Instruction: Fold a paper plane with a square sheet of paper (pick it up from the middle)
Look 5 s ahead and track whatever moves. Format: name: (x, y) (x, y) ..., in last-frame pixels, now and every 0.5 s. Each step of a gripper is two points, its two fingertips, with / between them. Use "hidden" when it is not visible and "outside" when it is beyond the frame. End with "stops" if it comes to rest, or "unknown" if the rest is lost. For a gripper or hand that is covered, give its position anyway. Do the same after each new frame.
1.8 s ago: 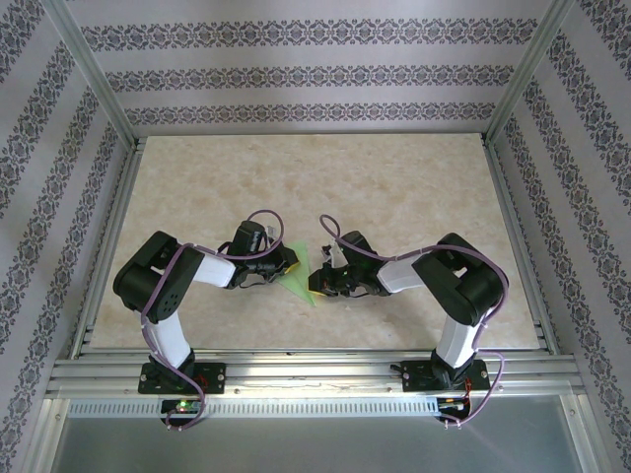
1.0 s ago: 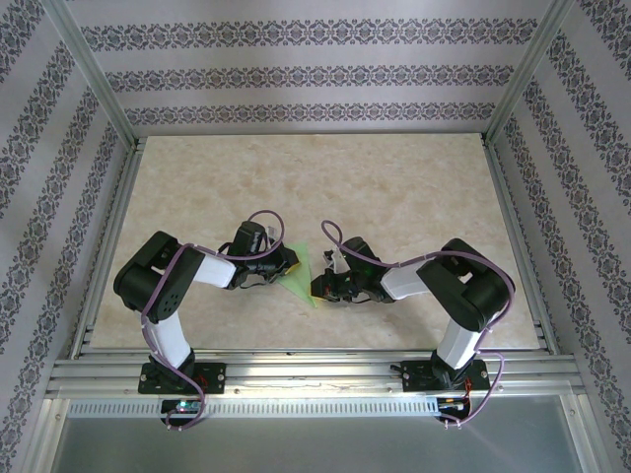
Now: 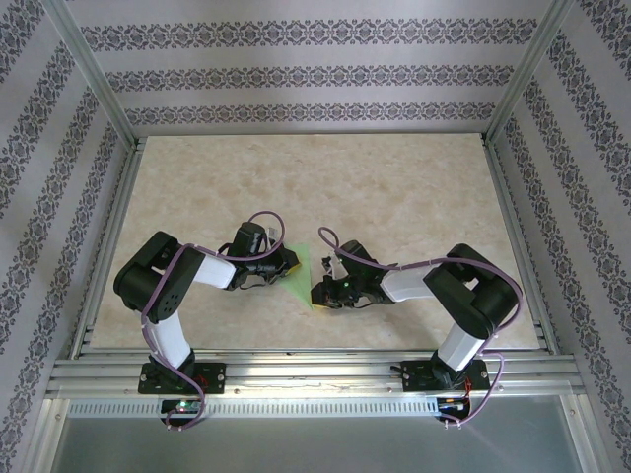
robot's right gripper: (310, 302)/(311, 303) (312, 307)/(313, 308) (312, 295)/(316, 296) (299, 287)/(299, 288) (303, 300)/(303, 301) (306, 305)/(307, 306) (313, 316)/(313, 316) (304, 286)/(304, 286) (296, 287)/(296, 287) (301, 294)/(301, 294) (304, 295)/(304, 295)

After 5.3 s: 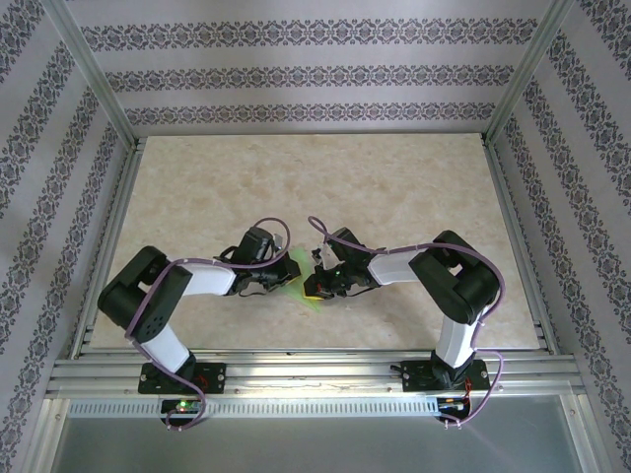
robot's left gripper: (300, 273)/(300, 273) (292, 266)/(292, 266) (275, 245)/(275, 245) (291, 253)/(292, 253) (286, 258)/(286, 258) (277, 242)/(277, 242) (307, 259)/(307, 259) (304, 268)/(304, 268) stops
robot's right gripper: (304, 295)/(304, 295) (305, 296)/(305, 296) (305, 297)/(305, 297) (308, 298)/(308, 298) (309, 298)/(309, 298) (309, 298)/(309, 298) (309, 298)/(309, 298) (312, 297)/(312, 297) (303, 289)/(303, 289) (313, 301)/(313, 301) (324, 315)/(324, 315)

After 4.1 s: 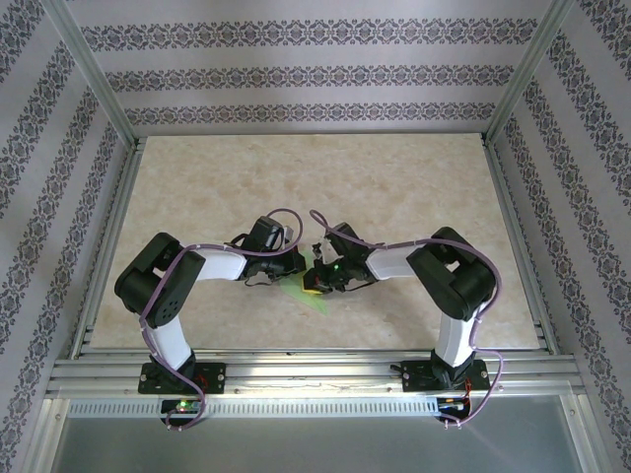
robot's left gripper: (305, 268)/(305, 268) (305, 268)/(305, 268) (305, 268)/(305, 268) (304, 267)/(304, 267) (304, 268)/(305, 268) (312, 275)/(312, 275) (307, 286)/(307, 286) (286, 266)/(287, 266) (291, 260)/(292, 260) (277, 255)/(278, 254) (280, 242)/(281, 241)
robot's right gripper: (303, 290)/(303, 290) (315, 304)/(316, 304) (326, 317)/(326, 317) (315, 299)/(315, 299) stops

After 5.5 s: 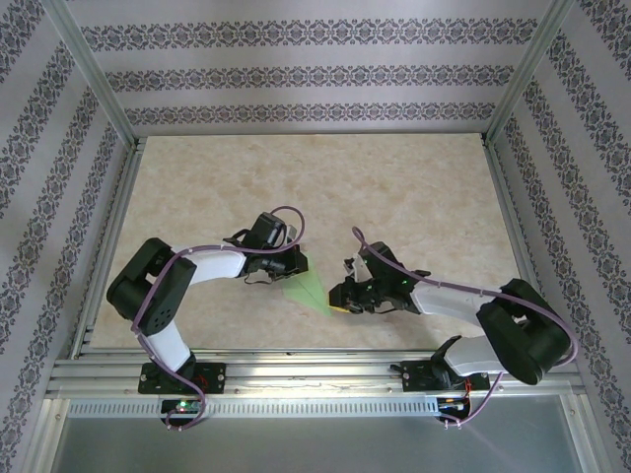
green folded paper: (304, 280) (304, 281) (304, 281) (304, 281) (304, 281) (305, 280) (321, 253) (345, 229) (354, 238) (340, 257) (339, 244)
robot's left gripper: (307, 269)/(308, 269) (306, 273)/(307, 273) (306, 273)/(306, 273) (306, 273)/(306, 273) (306, 273)/(307, 273) (306, 272)/(308, 271) (301, 237)/(308, 235) (275, 238)/(288, 233) (255, 238)/(269, 233) (243, 241)/(258, 235) (243, 241)/(258, 234)
robot's right gripper: (327, 304)/(330, 305) (328, 317)/(333, 320) (326, 315)/(333, 319) (325, 309)/(331, 313) (322, 302)/(327, 306) (323, 302)/(323, 302) (337, 281)/(337, 282) (368, 250)/(368, 250) (374, 256)/(374, 256) (346, 285)/(346, 285) (373, 252)/(373, 252)

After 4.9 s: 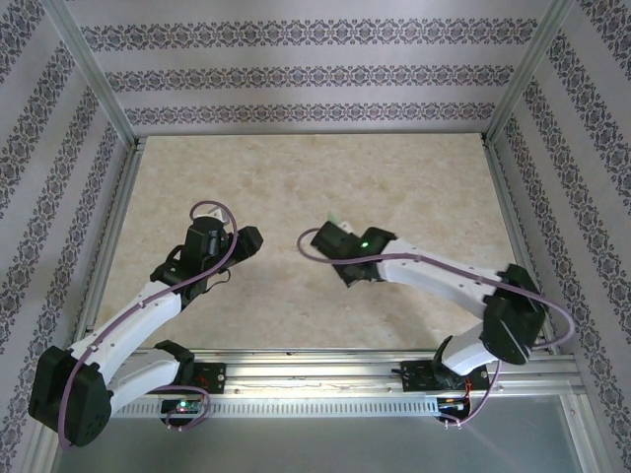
green folded paper: (340, 242) (333, 251) (325, 259) (317, 267) (317, 267) (319, 269) stops
robot's left gripper: (243, 241)/(258, 235) (243, 242)/(258, 235) (239, 242)/(254, 235) (243, 246)/(256, 239) (272, 250)/(278, 246) (305, 254)/(307, 252) (310, 266)/(311, 265) stops
robot's right gripper: (359, 262)/(359, 262) (376, 260)/(376, 260) (344, 284)/(345, 284) (323, 287)/(333, 284) (319, 285)/(321, 286) (316, 291)/(317, 291) (316, 288)/(319, 289) (343, 268)/(348, 273) (339, 272)/(344, 277) (335, 267)/(340, 272) (335, 266)/(341, 271)

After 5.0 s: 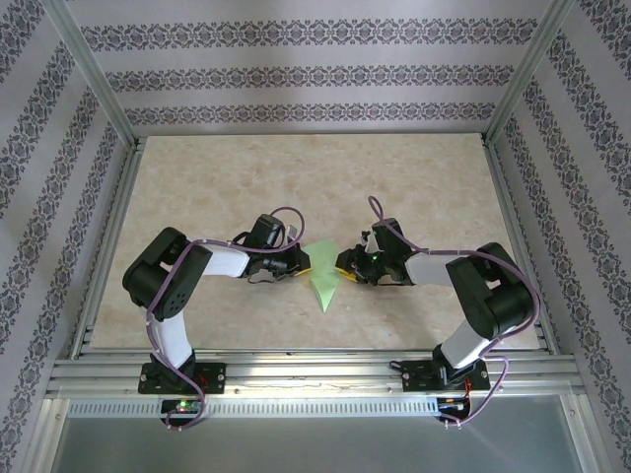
green folded paper: (322, 269) (322, 269) (322, 269) (322, 269) (322, 270) (322, 270) (322, 270) (324, 270) (331, 269) (335, 269) (336, 268)
robot's left gripper: (311, 267)/(311, 267) (311, 267)/(311, 267) (311, 267)/(311, 267) (311, 267)/(311, 267) (311, 268)/(311, 268) (311, 268)/(311, 268) (311, 269)/(311, 269) (310, 268)/(314, 267) (313, 265)/(323, 266) (323, 290)/(334, 298) (321, 285)/(330, 293)
robot's right gripper: (335, 266)/(341, 271) (337, 269)/(344, 274) (341, 268)/(347, 273) (340, 266)/(346, 271) (335, 261)/(340, 266) (329, 259)/(333, 263) (327, 256)/(329, 259) (331, 256)/(331, 256) (346, 260)/(346, 260) (347, 255)/(347, 255) (346, 254)/(346, 254)

